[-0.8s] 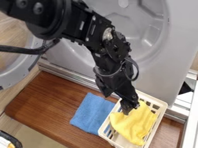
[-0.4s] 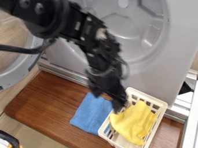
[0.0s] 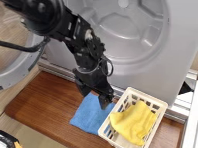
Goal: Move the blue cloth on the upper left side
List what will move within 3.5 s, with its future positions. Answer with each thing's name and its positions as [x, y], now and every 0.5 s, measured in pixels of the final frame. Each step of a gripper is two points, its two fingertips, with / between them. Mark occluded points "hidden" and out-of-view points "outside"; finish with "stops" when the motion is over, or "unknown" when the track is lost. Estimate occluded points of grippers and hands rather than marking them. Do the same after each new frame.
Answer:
blue cloth: [94, 114] [94, 114] [94, 114] [94, 114] [80, 109] [62, 103] [56, 102] [54, 101]
black robot gripper: [85, 96]/[103, 109] [85, 102]/[103, 114] [85, 109]/[102, 120] [85, 115]/[101, 126] [69, 110]/[86, 119] [49, 102]/[65, 109] [42, 100]/[59, 105] [42, 92]/[61, 96]

